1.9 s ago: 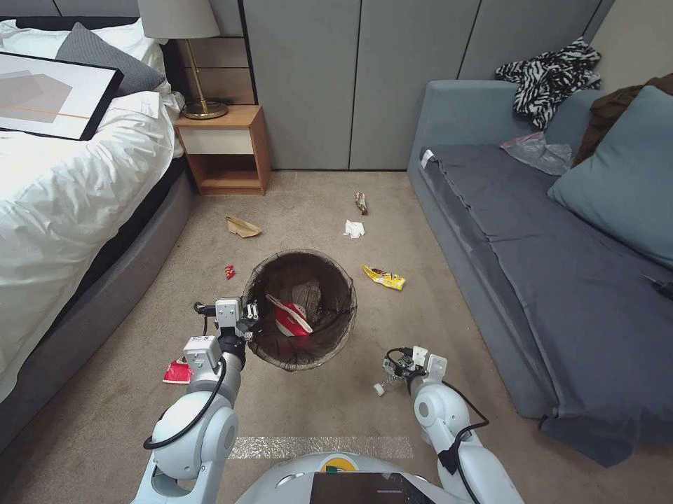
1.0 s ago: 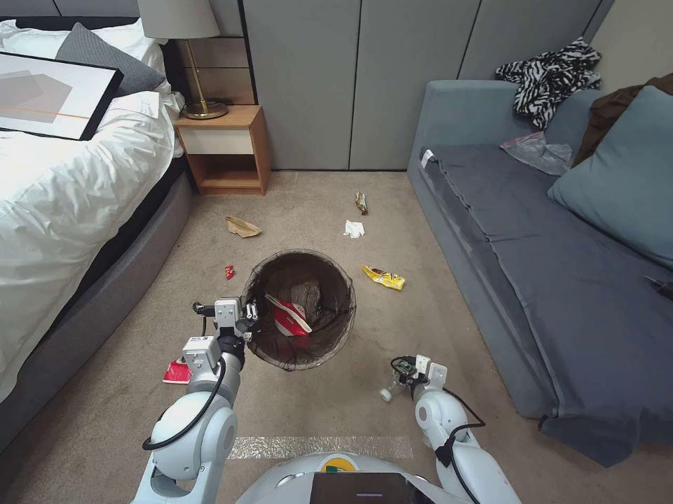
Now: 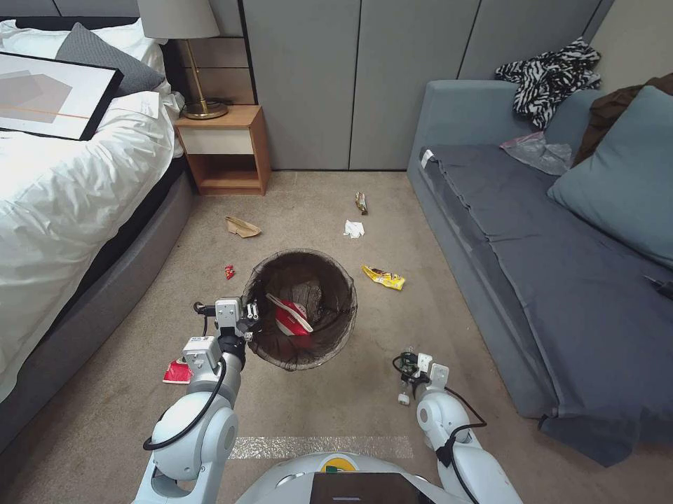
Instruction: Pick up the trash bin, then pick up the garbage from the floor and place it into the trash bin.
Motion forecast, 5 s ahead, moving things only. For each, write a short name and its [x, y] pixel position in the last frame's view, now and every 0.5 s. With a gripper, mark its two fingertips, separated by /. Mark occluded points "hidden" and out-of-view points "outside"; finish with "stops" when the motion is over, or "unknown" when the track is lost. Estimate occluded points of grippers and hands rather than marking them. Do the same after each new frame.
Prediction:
round trash bin with dark liner: [301, 310] [302, 311] [309, 318] [319, 326] [325, 331] [326, 327] [325, 326] [321, 325] [310, 321] [301, 318] [295, 316]
plastic bottle with green label: [408, 375] [416, 333] [411, 260] [370, 245] [329, 273] [322, 293] [313, 306] [304, 331] [292, 327] [282, 323] [278, 321]
robot's left gripper: [255, 288]/[256, 287] [257, 288]/[258, 288] [267, 297]/[268, 297] [280, 305]/[281, 304] [282, 306]/[284, 306] [283, 305]/[284, 305] [281, 304]/[282, 303] [280, 303]/[281, 303] [267, 299]/[268, 299] [260, 297]/[261, 297] [252, 295]/[253, 295]
robot's right gripper: [411, 367]/[405, 366] [424, 327]/[418, 326] [419, 246]/[412, 247] [367, 245]/[358, 249] [343, 266]/[335, 271] [331, 292]/[322, 299] [342, 292]/[311, 314] [359, 281]/[317, 309] [435, 256]/[385, 262] [453, 264]/[403, 267] [447, 271]/[398, 276]

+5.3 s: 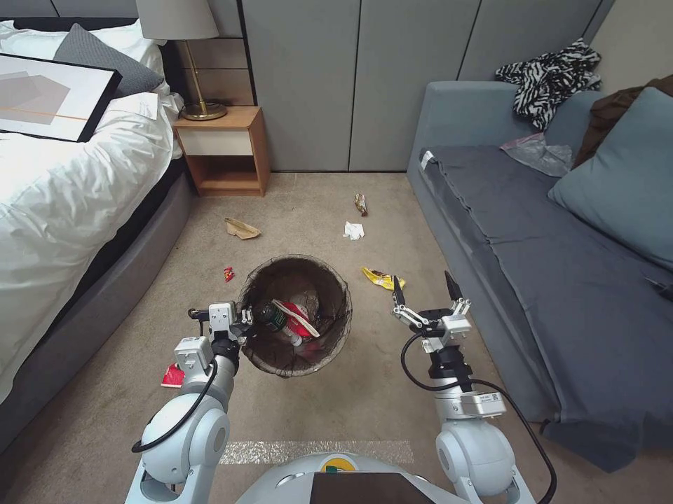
yellow snack bag: [384, 279] [390, 309] [401, 359] [407, 393] [407, 393] [407, 393] [407, 393] [407, 393] [405, 392] [400, 389] [397, 374]
crumpled white tissue: [354, 231] [357, 250] [361, 281] [363, 301] stops
robot's right gripper: [445, 273]/[397, 278] [441, 273]/[394, 280] [439, 274]/[392, 281] [441, 273]/[393, 279] [421, 305]/[378, 316] [412, 338]/[375, 349] [409, 366]/[376, 378] [414, 371]/[384, 383] [413, 383]/[387, 392] [406, 385]/[396, 389] [400, 387]/[400, 387]

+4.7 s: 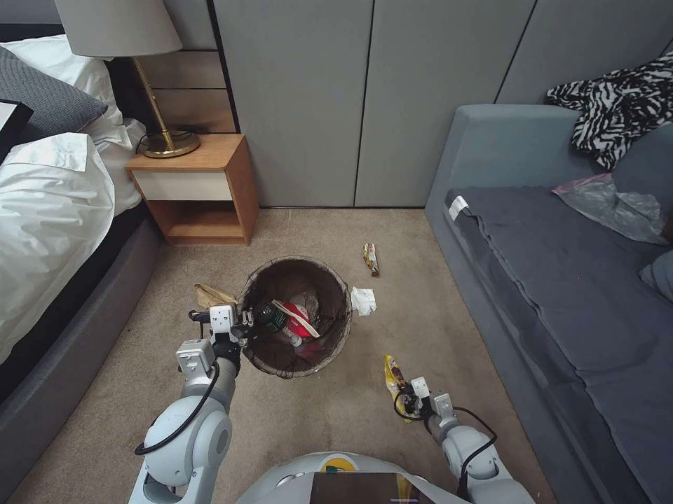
round trash bin with dark liner: [296, 317] [296, 318] [297, 318] [298, 319] [309, 327] [316, 331] [318, 330] [318, 330] [315, 328] [311, 327] [301, 322]
plastic bottle with green label: [277, 321] [277, 322] [278, 323] [279, 323] [292, 334] [300, 338] [300, 337] [300, 336] [299, 335] [297, 333] [284, 330]
yellow snack bag: [399, 388] [396, 365] [394, 341] [392, 317] [354, 270] [325, 278] [315, 302] [317, 317] [325, 327] [328, 329] [317, 325]
robot's left gripper: [251, 296]/[252, 296] [251, 296]/[252, 296] [251, 296]/[252, 296] [253, 298]/[254, 298] [269, 306]/[270, 305] [274, 309]/[275, 309] [274, 308]/[275, 308] [274, 307]/[275, 307] [272, 306]/[273, 305] [269, 305]/[270, 305] [255, 302]/[256, 302]
robot's right gripper: [402, 386]/[398, 387] [401, 386]/[401, 386] [402, 369]/[402, 369] [393, 314]/[392, 314] [359, 266]/[359, 266] [323, 287]/[323, 287] [320, 308]/[320, 308] [323, 314]/[314, 322] [337, 308]/[307, 333] [381, 272]/[336, 294] [435, 277]/[386, 284]

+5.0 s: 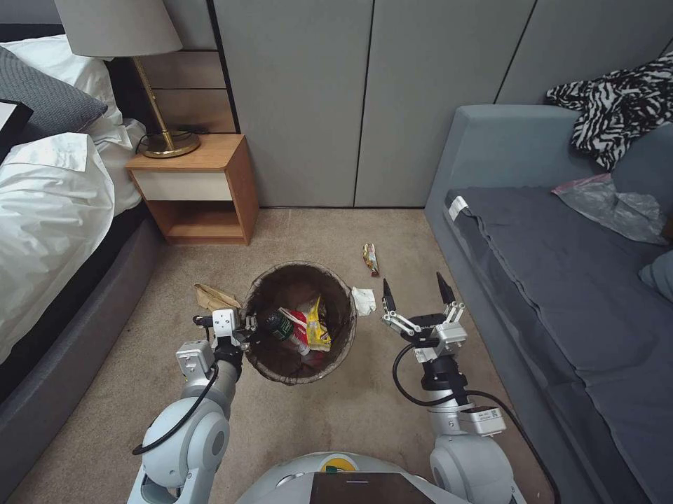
crumpled white tissue: [363, 301] [363, 301] [363, 301] [364, 316] [367, 343] [372, 373] [373, 385] stops
robot's right gripper: [435, 277]/[386, 284] [432, 293]/[386, 299] [435, 292]/[390, 297] [436, 290]/[391, 296] [435, 291]/[390, 297] [430, 292]/[385, 301] [411, 334]/[371, 342] [397, 363]/[362, 367] [392, 369]/[360, 372] [390, 372]/[359, 375] [392, 378]/[361, 381]

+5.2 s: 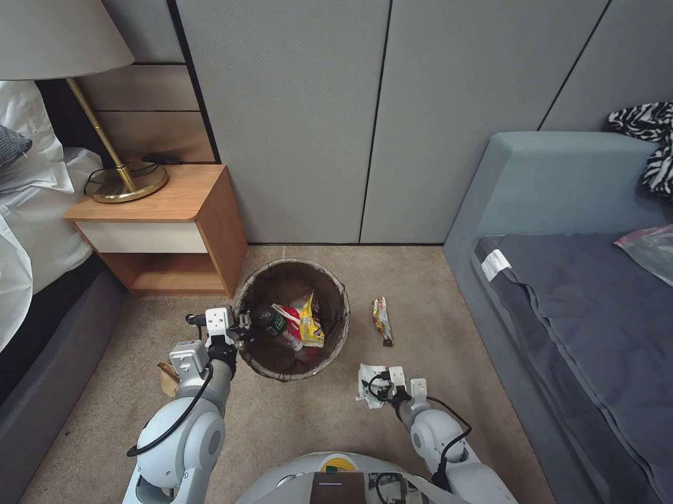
crumpled white tissue: [373, 385] [374, 385] [374, 385] [375, 382] [376, 377] [388, 314] [393, 258] [346, 276] [308, 294] [306, 316] [304, 337]
robot's right gripper: [392, 380]/[361, 383] [386, 386]/[367, 389] [380, 389]/[378, 390] [380, 389]/[380, 389] [382, 385]/[382, 385] [397, 330]/[397, 330] [399, 255]/[399, 255] [348, 262]/[348, 262] [323, 294]/[323, 294] [318, 318]/[318, 318] [322, 318]/[313, 325]

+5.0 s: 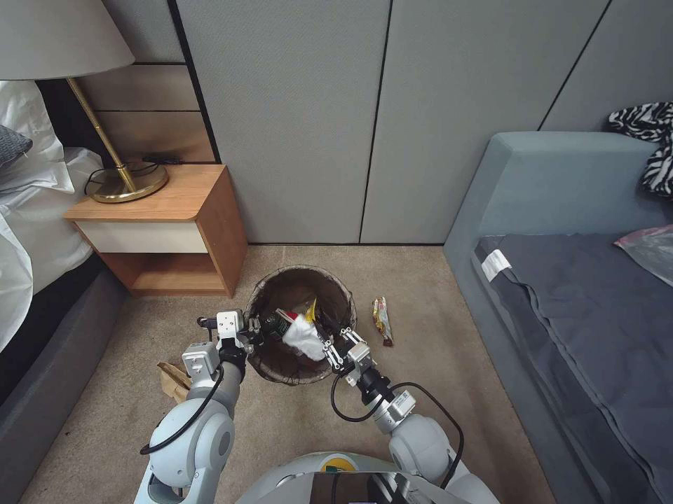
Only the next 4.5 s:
crumpled white tissue: [304, 337] [289, 345] [291, 351] [288, 349] [287, 348] [289, 348] [289, 350] stops
robot's right gripper: [322, 318]/[313, 325] [334, 311]/[305, 333] [370, 272]/[327, 293] [429, 272]/[381, 279] [441, 292]/[395, 297] [441, 291]/[395, 296] [414, 264]/[378, 266] [392, 296]/[363, 296] [391, 312]/[363, 314] [393, 313]/[365, 316]

